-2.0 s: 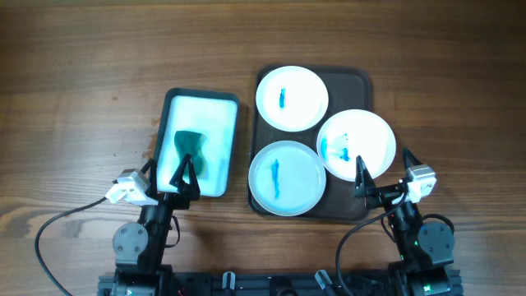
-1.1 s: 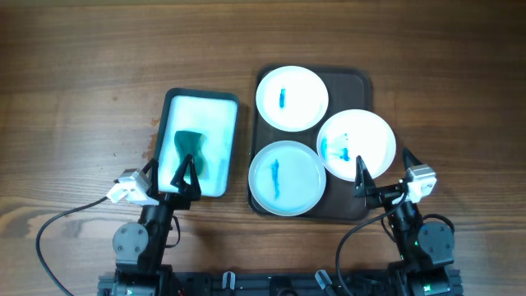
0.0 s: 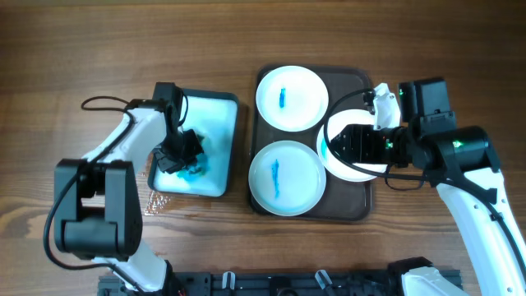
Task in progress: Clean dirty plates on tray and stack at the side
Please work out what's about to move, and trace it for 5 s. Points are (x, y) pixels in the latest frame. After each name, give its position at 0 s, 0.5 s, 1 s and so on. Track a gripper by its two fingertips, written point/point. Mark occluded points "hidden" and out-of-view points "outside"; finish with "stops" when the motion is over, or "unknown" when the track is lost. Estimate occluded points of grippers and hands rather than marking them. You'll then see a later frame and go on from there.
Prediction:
green sponge: (192, 158) (194, 156) (193, 158) (192, 163) (228, 135) (287, 164) (279, 166) (291, 172) (262, 157) (221, 158) (206, 159)
light blue plate: (287, 178) (287, 178) (287, 178) (287, 178) (289, 175) (291, 170) (291, 168) (291, 167) (291, 166) (296, 165) (239, 132)
pinkish white plate: (356, 145) (356, 145) (356, 145) (356, 145) (358, 138) (360, 136) (362, 135) stops
robot's left gripper: (191, 167)/(194, 165) (177, 145)/(198, 136) (178, 152)/(199, 144) (192, 162)/(192, 162) (224, 134)/(224, 134) (294, 163)/(294, 163) (286, 159)/(286, 159) (282, 177)/(282, 177) (254, 142)/(254, 142) (191, 159)/(211, 153) (127, 148)/(161, 121)
robot's right gripper: (333, 144)/(355, 144) (333, 144)/(355, 145) (337, 148)/(357, 149) (321, 181)/(338, 183) (325, 172)/(326, 172) (327, 171)/(327, 171) (330, 170)/(331, 170) (327, 171)/(328, 171) (327, 172)/(327, 172) (333, 179)/(333, 179) (279, 103)/(279, 103)

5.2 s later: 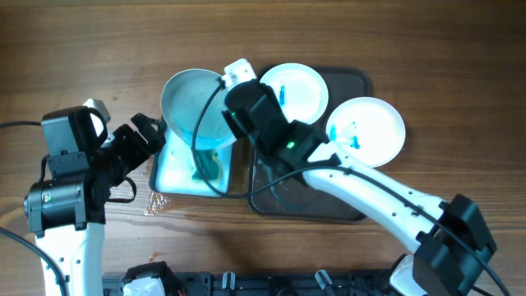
light blue plate: (200, 109) (203, 99) (207, 89) (210, 79) (230, 85) (249, 92) (375, 119) (431, 138) (416, 139) stops
pinkish white plate: (366, 132) (366, 132) (366, 132) (366, 132) (366, 132) (366, 132) (366, 132) (360, 133) (359, 133) (364, 133) (349, 136)
robot's right gripper: (239, 90)/(239, 90) (232, 83)/(232, 82) (229, 70)/(229, 69) (229, 69)/(229, 69) (227, 83)/(228, 83) (237, 100)/(238, 100) (479, 113)/(479, 113) (448, 161)/(451, 163) (380, 123)/(395, 127) (388, 123)/(401, 126) (394, 137)/(394, 137)

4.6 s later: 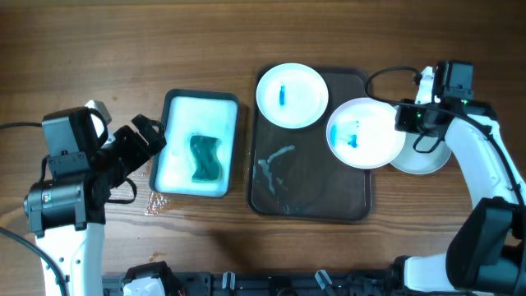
green sponge: (205, 159) (205, 159) (206, 161) (206, 163) (203, 154) (199, 144) (213, 144) (251, 152) (290, 160) stops
pinkish white plate: (366, 133) (344, 136) (329, 149) (314, 161) (311, 164) (310, 164) (308, 163) (307, 160) (307, 158) stops
white plate: (292, 95) (292, 95) (292, 95) (292, 95) (292, 95) (292, 95) (291, 94) (290, 91) (289, 88) stops
robot's left gripper: (127, 153)/(160, 127) (135, 158)/(168, 132) (169, 164)/(203, 149) (209, 169)/(210, 169) (204, 159)/(204, 158) (197, 127)/(197, 127) (196, 127)/(196, 127) (263, 117)/(263, 117) (285, 147)/(285, 147) (329, 151)/(329, 151) (283, 148)/(283, 148)
robot's right gripper: (397, 118)/(411, 120) (380, 140)/(380, 140) (341, 154)/(352, 155) (347, 149)/(358, 149) (352, 155)/(366, 156) (347, 159)/(360, 160) (343, 158)/(343, 158) stops

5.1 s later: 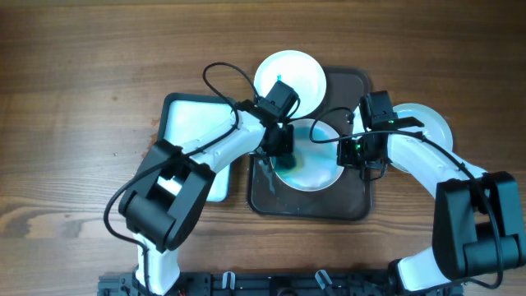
green sponge: (287, 157) (219, 136) (195, 156) (190, 160) stops
pinkish white plate: (307, 155) (301, 151) (274, 131) (216, 119) (199, 118) (196, 117) (194, 116) (194, 116) (196, 116) (200, 115) (242, 106)
robot's left gripper: (281, 148)/(281, 148) (198, 127)/(199, 127) (149, 132)/(184, 112) (125, 137)/(159, 112) stops
robot's right gripper: (342, 161)/(342, 161) (340, 155)/(341, 155) (328, 121)/(329, 121) (232, 103)/(232, 103) (223, 107)/(223, 106) (222, 105)/(222, 105) (221, 103)/(221, 103) (220, 103)/(221, 103) (221, 103)/(221, 103) (225, 103)/(226, 103) (235, 106)/(235, 105)

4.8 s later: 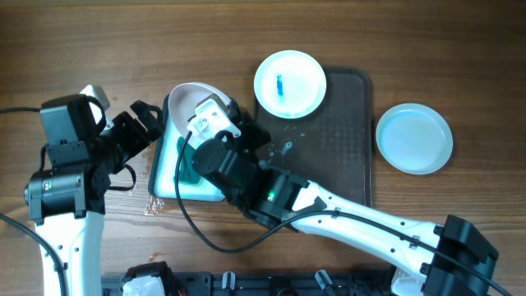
green sponge: (190, 160) (190, 160) (190, 160) (190, 160) (190, 160) (190, 160) (190, 162) (190, 165) (207, 163) (251, 159) (295, 154)
pinkish white plate: (203, 114) (299, 93) (366, 104) (414, 138) stops
white plate: (290, 84) (290, 84) (290, 84) (290, 84) (302, 119) (311, 147) (309, 148) (309, 148) (308, 148) stops
robot's left gripper: (125, 137)/(159, 112) (125, 137)/(159, 112) (125, 137)/(159, 112) (125, 137)/(159, 112) (126, 137)/(159, 112) (136, 141)/(168, 116) (192, 163)/(202, 158) (178, 157)/(209, 145) (193, 161)/(193, 161) (194, 129)/(194, 129) (306, 135)/(306, 135)
robot's right gripper: (232, 104)/(233, 104) (277, 99)/(277, 99) (452, 154)/(455, 158) (329, 82)/(349, 80) (338, 95)/(338, 95) (338, 150)/(349, 153) (343, 136)/(356, 136) (350, 140)/(363, 141) (342, 143)/(360, 145) (338, 150)/(339, 150) (338, 150)/(338, 150)

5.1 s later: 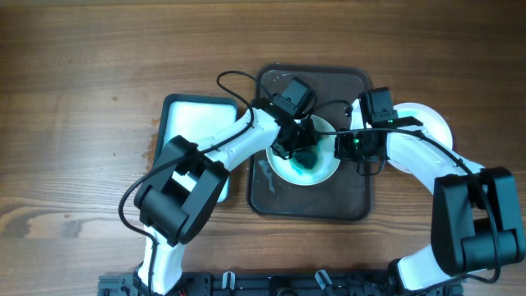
green sponge: (304, 153) (309, 155) (306, 156) (250, 133) (204, 149) (193, 155) stops
white plate: (304, 150) (304, 151) (304, 153) (301, 155) (289, 141) (217, 120) (201, 110) (202, 103) (203, 98) stops
robot's left gripper: (309, 147)/(309, 147) (283, 137)/(283, 137) (315, 162)/(315, 162) (270, 130)/(270, 130) (177, 155)/(199, 144) (141, 146)/(174, 120) stops
robot's right gripper: (338, 151)/(338, 151) (337, 153)/(337, 153) (338, 155)/(338, 155) (336, 156)/(337, 156) (341, 148)/(341, 148) (239, 99)/(239, 99) (231, 88)/(231, 87) stops

